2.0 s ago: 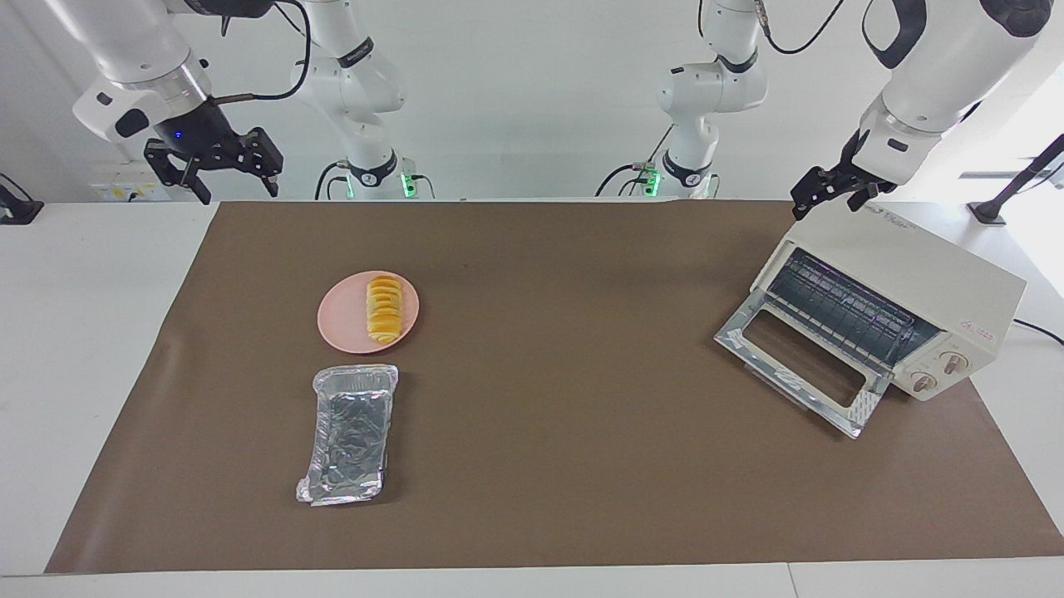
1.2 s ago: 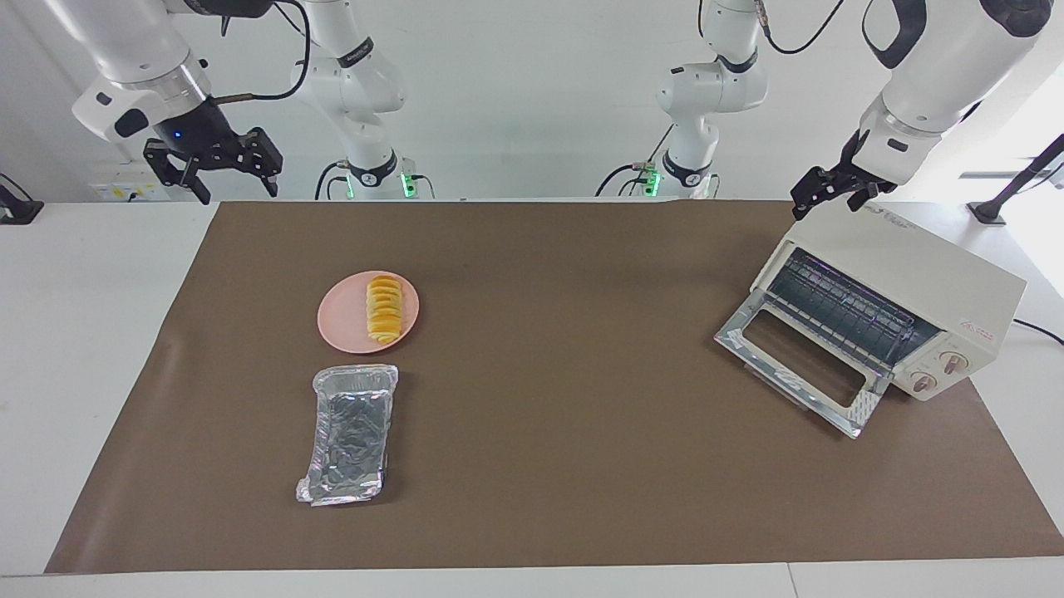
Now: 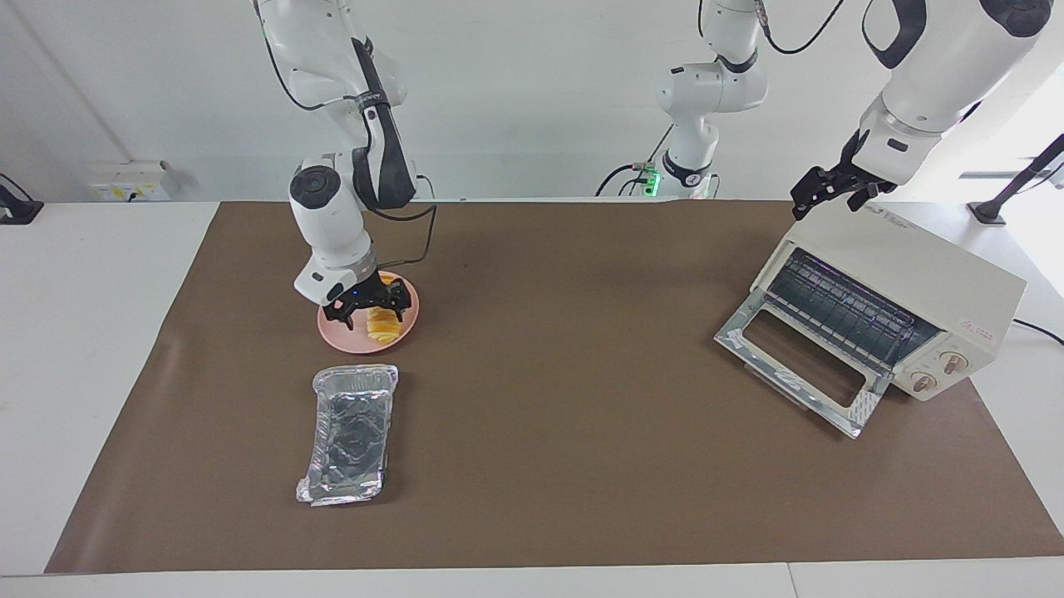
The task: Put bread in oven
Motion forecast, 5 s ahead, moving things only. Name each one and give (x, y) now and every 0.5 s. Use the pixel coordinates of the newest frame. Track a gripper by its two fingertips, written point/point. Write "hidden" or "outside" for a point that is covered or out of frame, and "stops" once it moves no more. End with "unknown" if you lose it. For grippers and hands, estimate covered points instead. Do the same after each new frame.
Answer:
yellow ridged bread: (384, 309) (384, 309) (384, 309) (384, 309) (383, 306) (366, 306) (355, 407) (357, 434) (347, 435) (344, 435) (336, 434)
robot's right gripper: (353, 327)/(398, 320) (354, 327)/(399, 320) (355, 329)/(400, 322) (370, 332)/(392, 329) (371, 323)/(377, 322) (337, 351)/(344, 350) (344, 437)/(350, 436) (346, 458)/(356, 457) (294, 434)/(344, 428) (281, 440)/(331, 433) (306, 444)/(330, 439)

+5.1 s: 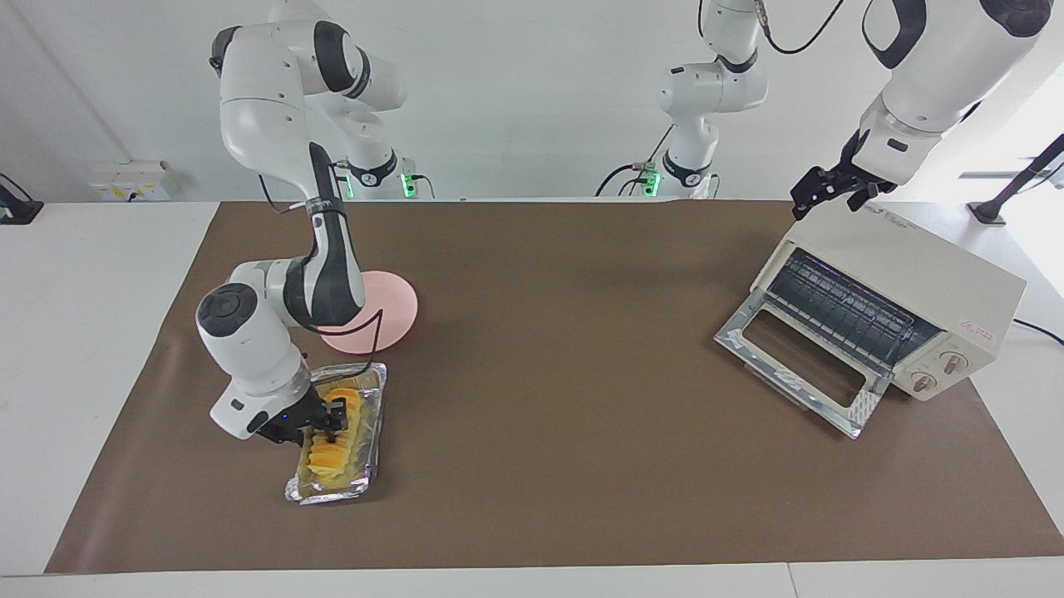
yellow ridged bread: (334, 434) (339, 421) (373, 390) (442, 372) (592, 339) (592, 346) (593, 346) (593, 346) (593, 346) (593, 346) (608, 351)
aluminium foil tray: (339, 432) (348, 423) (388, 390) (459, 373) (609, 336) (608, 342) (605, 341) (605, 341) (605, 341) (604, 341) (620, 346)
robot's left gripper: (801, 215)/(852, 206) (801, 215)/(852, 206) (801, 215)/(852, 206) (801, 215)/(852, 206) (801, 215)/(852, 206) (801, 215)/(852, 206) (757, 225)/(810, 218) (596, 309)/(646, 306) (541, 338)/(586, 339) (540, 336)/(580, 333) (572, 346)/(574, 345)
robot's right gripper: (310, 443)/(327, 439) (318, 435)/(321, 434) (351, 399)/(354, 398) (507, 357)/(510, 356) (577, 348)/(580, 348) (573, 348)/(586, 345) (513, 344)/(561, 339) (353, 322)/(409, 313) (254, 242)/(315, 233) (211, 197)/(275, 191) (217, 172)/(280, 166)

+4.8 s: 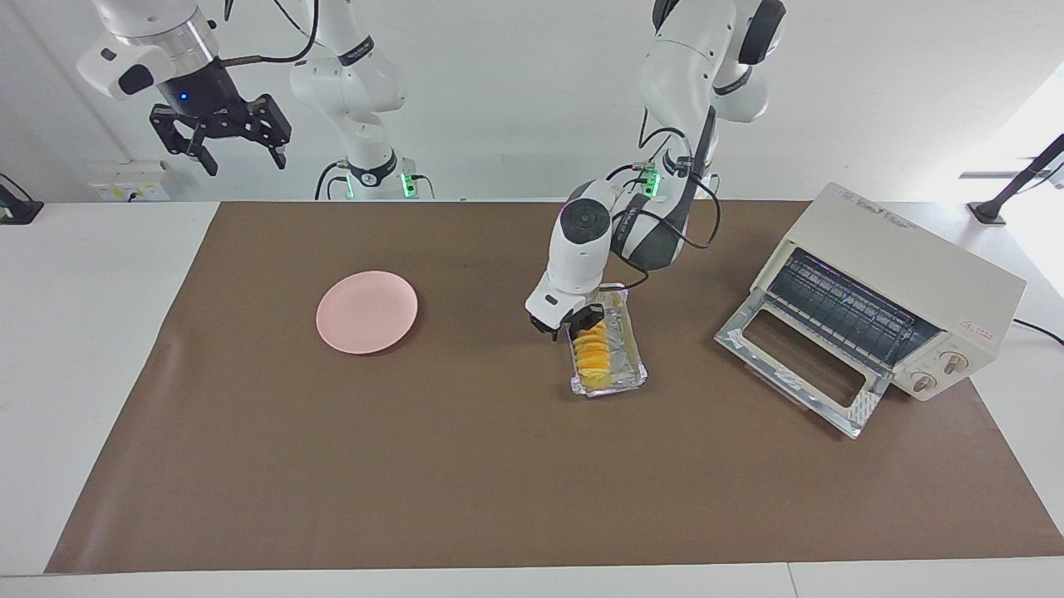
yellow ridged bread: (592, 346) (633, 361) (793, 344) (819, 330) (830, 322) stops
aluminium foil tray: (604, 341) (646, 354) (806, 341) (833, 326) (844, 319) (856, 313) stops
robot's left gripper: (553, 341)/(571, 340) (618, 359)/(619, 359) (770, 357)/(771, 357) (815, 345)/(816, 344) (822, 331)/(823, 330) (830, 328)/(831, 327) (822, 341)/(842, 318) (854, 336)/(883, 306) (838, 258)/(885, 245) (821, 231)/(871, 224) (818, 223)/(868, 216)

